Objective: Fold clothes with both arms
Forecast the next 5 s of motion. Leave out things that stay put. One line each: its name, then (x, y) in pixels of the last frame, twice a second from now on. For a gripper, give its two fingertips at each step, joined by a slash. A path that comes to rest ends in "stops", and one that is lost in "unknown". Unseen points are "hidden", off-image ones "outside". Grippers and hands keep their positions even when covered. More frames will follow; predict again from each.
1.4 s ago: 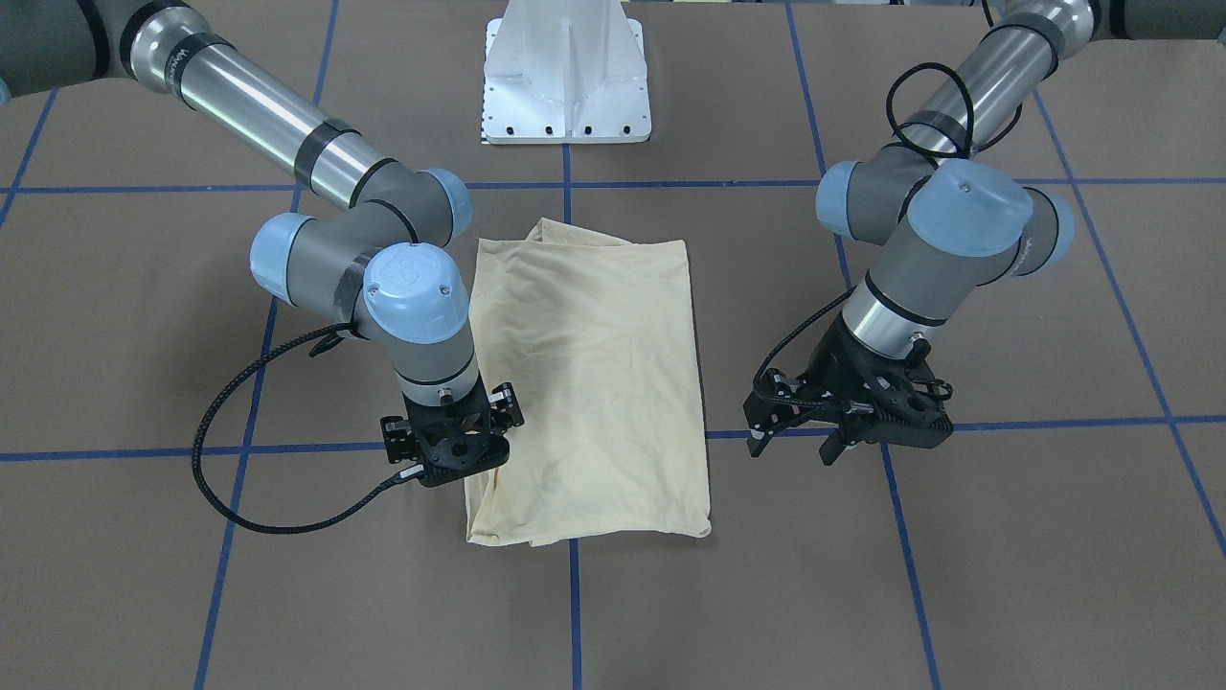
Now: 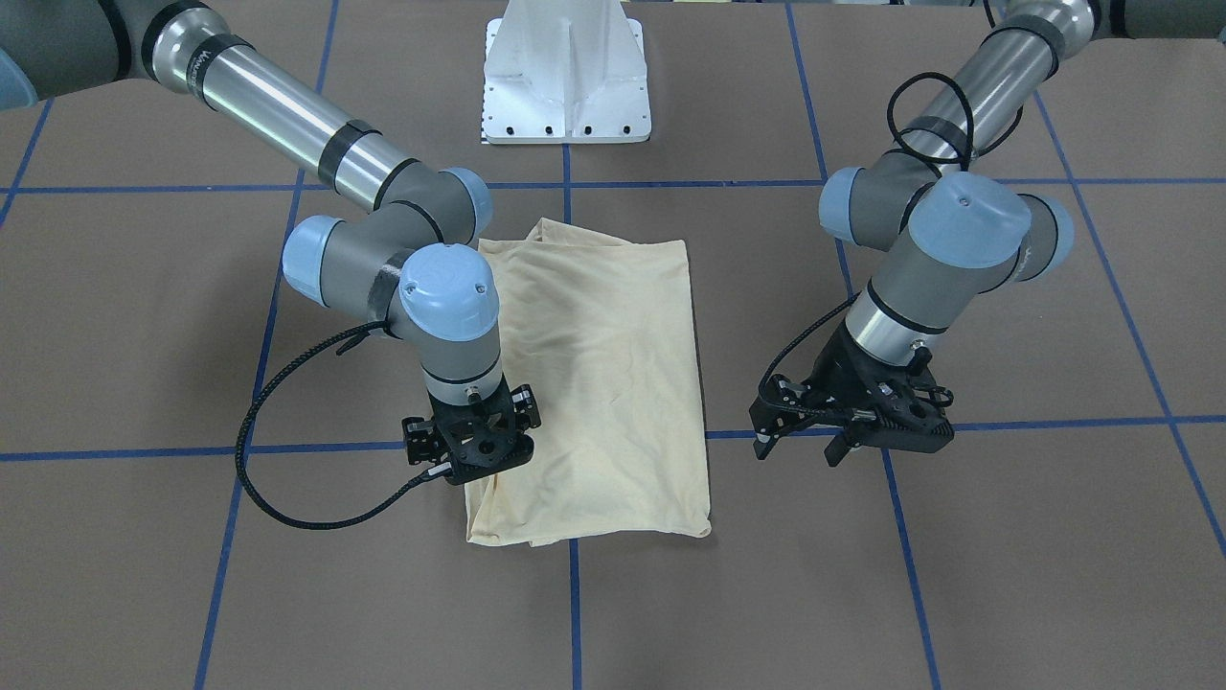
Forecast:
robot's left gripper: (825, 461)/(760, 454) (823, 462)/(758, 454) (821, 462)/(755, 454) (819, 461)/(753, 454) (811, 453)/(745, 444) (757, 346)/(702, 337) (701, 252)/(656, 250) (700, 242)/(658, 245) (695, 241)/(655, 246) stops
robot's right gripper: (512, 445)/(443, 467) (502, 448)/(433, 468) (485, 451)/(415, 471) (461, 454)/(391, 472) (466, 442)/(392, 461) (472, 381)/(397, 390) (488, 302)/(417, 303) (502, 284)/(432, 285) stops

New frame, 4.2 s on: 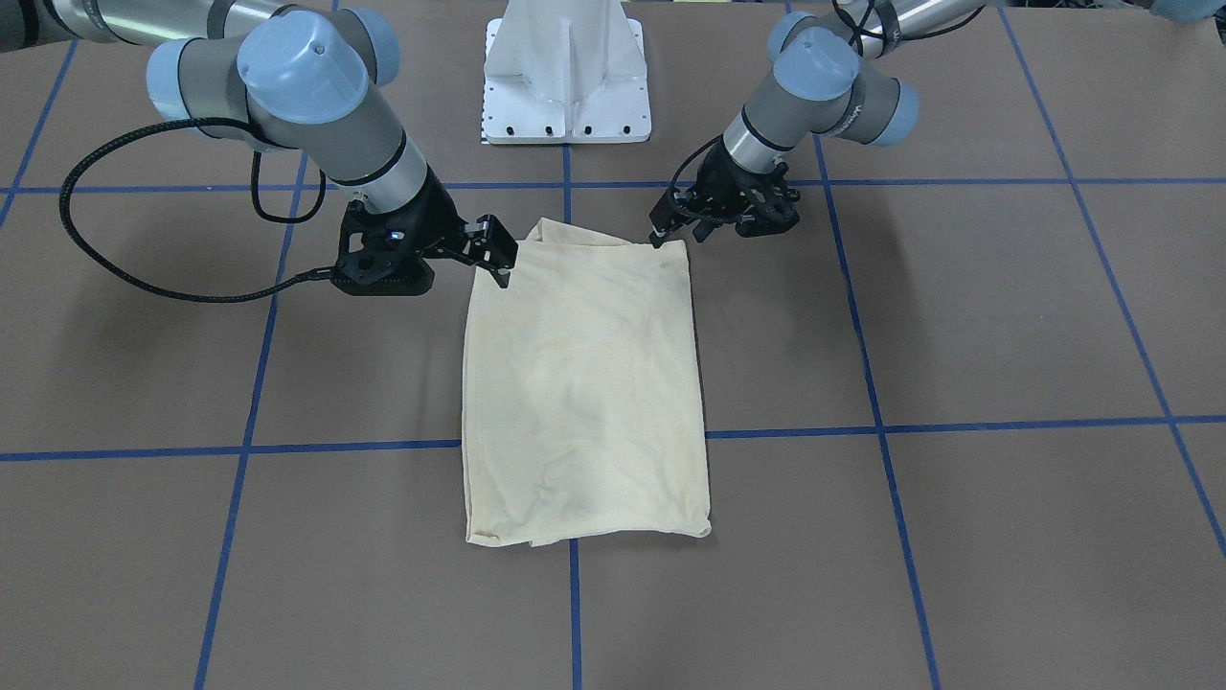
robot's left gripper: (694, 240)/(654, 245) (690, 242)/(649, 248) (691, 246)/(650, 252) (692, 247)/(651, 254) (686, 250)/(655, 255) (671, 251)/(656, 253) (659, 252)/(658, 252) stops
robot's right gripper: (503, 282)/(434, 283) (504, 282)/(435, 283) (504, 282)/(435, 283) (505, 281)/(436, 283) (504, 281)/(435, 282) (505, 278)/(435, 280) (506, 277)/(436, 277) (541, 264)/(480, 250) (561, 242)/(510, 218) (556, 251)/(510, 223) (563, 263)/(517, 234)

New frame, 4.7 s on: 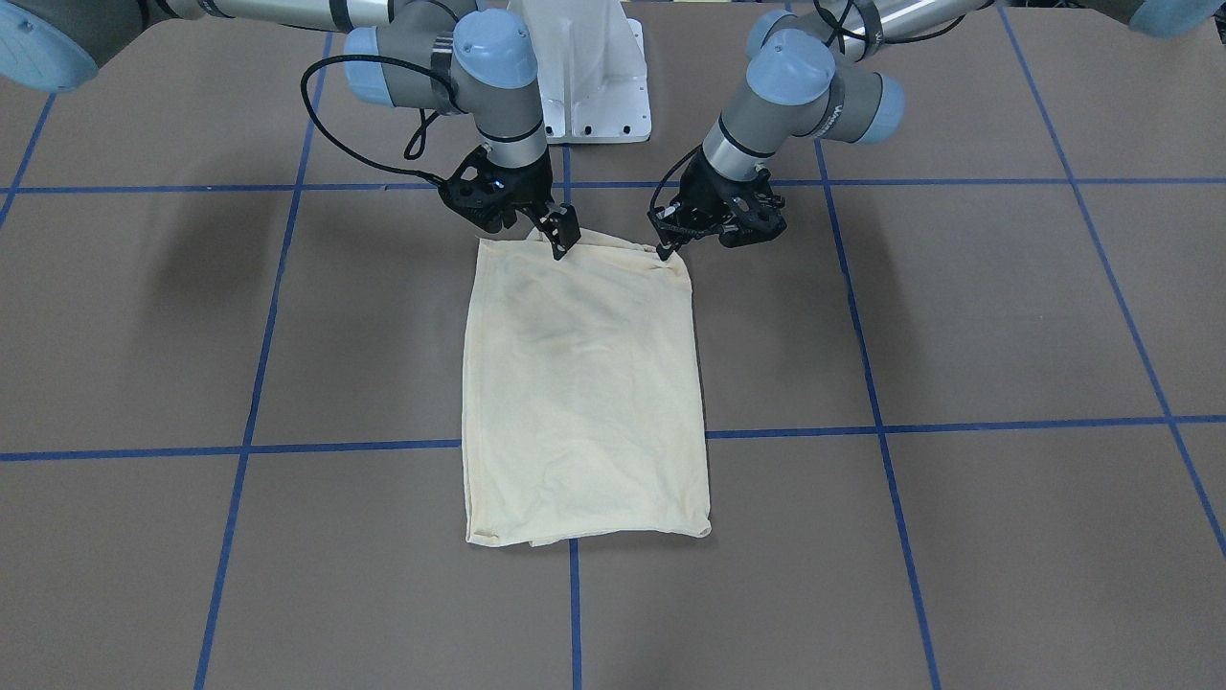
cream folded garment: (584, 387) (584, 387) (584, 387) (584, 387) (583, 386) (582, 380) (581, 368) (584, 351) (586, 334) (590, 330) (598, 359)
robot's left gripper: (663, 257)/(662, 257) (663, 257)/(662, 257) (663, 257)/(662, 257) (663, 257)/(662, 257) (663, 257)/(661, 257) (660, 250)/(658, 250) (637, 193)/(635, 193) (623, 139)/(622, 139) (633, 158)/(631, 158) (677, 239)/(676, 239) (689, 343)/(688, 344)
robot's right gripper: (558, 256)/(512, 228) (564, 263)/(519, 234) (565, 261)/(520, 232) (554, 262)/(521, 238) (540, 253)/(534, 248) (541, 240)/(539, 239) (532, 214)/(530, 213) (528, 177)/(526, 176) (527, 205)/(525, 204) (532, 271)/(529, 270) (553, 364)/(550, 363)

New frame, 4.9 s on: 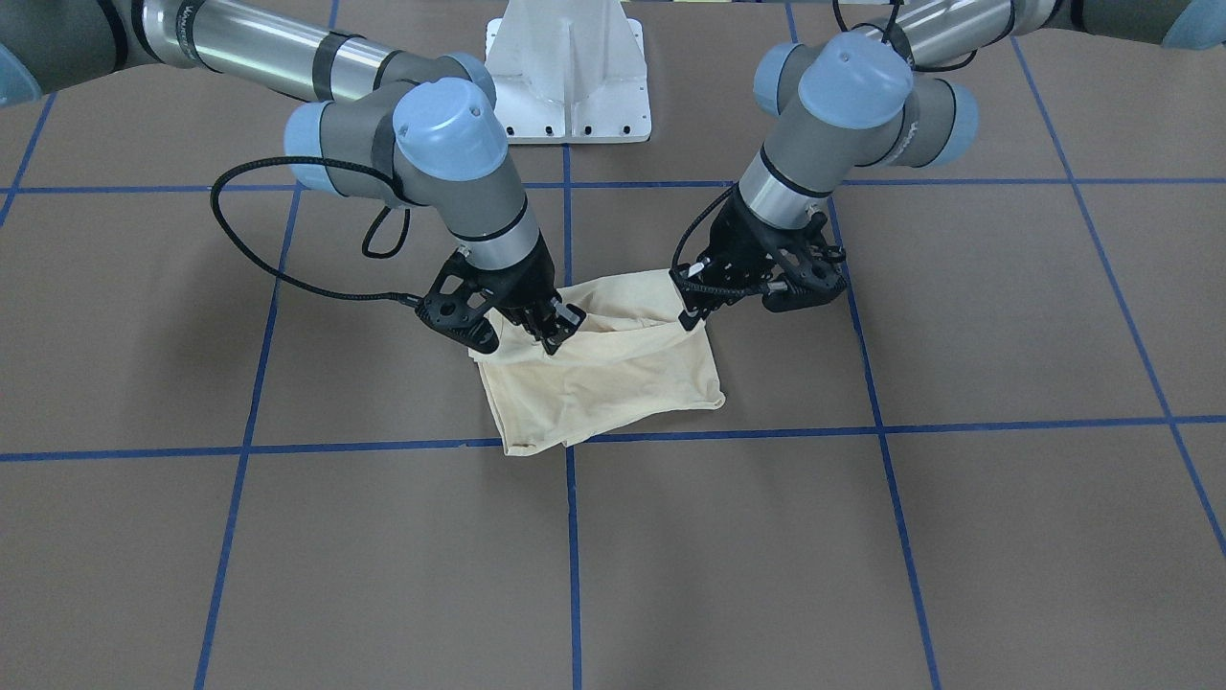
robot's left gripper: (688, 334)/(687, 335) (700, 379)/(699, 379) (707, 380)/(706, 381) (721, 378)/(698, 383) (818, 373)/(760, 381) (885, 366)/(826, 371) (898, 364)/(840, 368) (905, 362)/(848, 367) (912, 361)/(855, 367) (935, 369)/(878, 375) (955, 374)/(895, 377)
robot's right gripper: (553, 356)/(550, 355) (564, 400)/(562, 399) (565, 419)/(563, 417) (580, 424)/(553, 412) (612, 395)/(548, 375) (628, 350)/(565, 338) (630, 368)/(563, 365) (627, 428)/(559, 427) (604, 469)/(532, 471) (588, 495)/(511, 501) (598, 451)/(524, 464)

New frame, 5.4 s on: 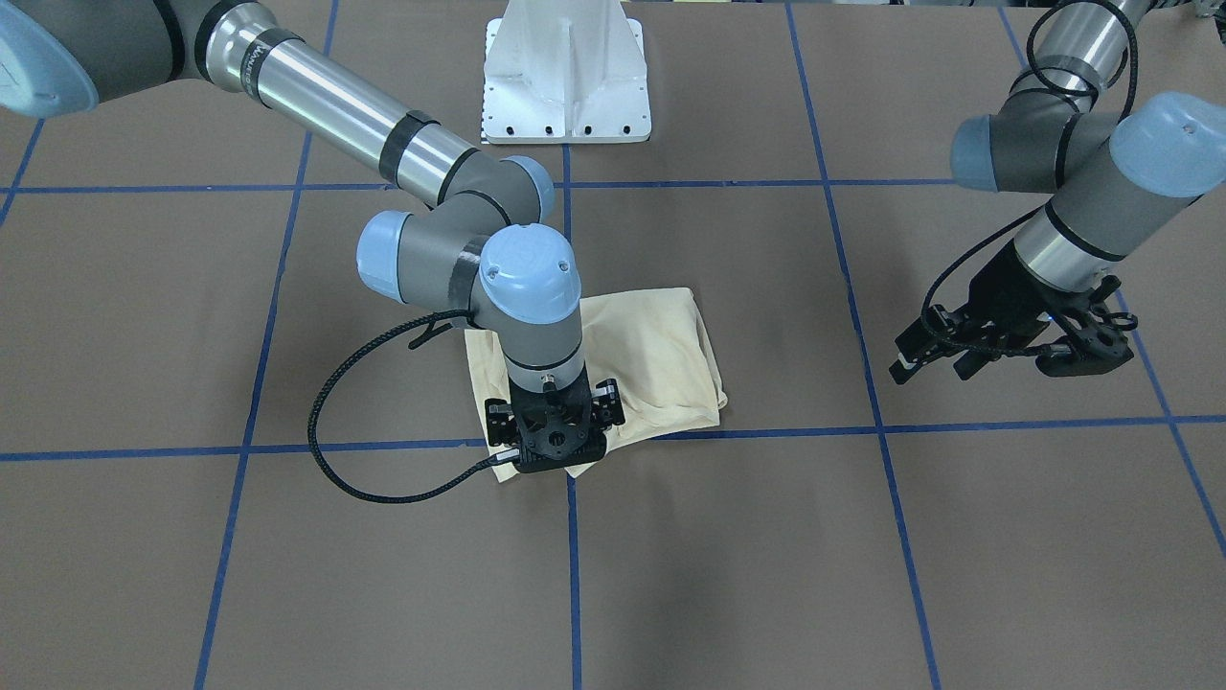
robot's left gripper: (955, 375)/(896, 378) (955, 376)/(896, 380) (979, 384)/(915, 381) (1060, 417)/(989, 416) (1107, 444)/(1031, 446) (1212, 443)/(1121, 438) outside outside outside outside outside
robot's right gripper: (595, 439)/(524, 452) (586, 458)/(516, 469) (569, 480)/(494, 491) (408, 522)/(316, 529) (204, 555)/(108, 557) (31, 535)/outside outside outside outside outside outside

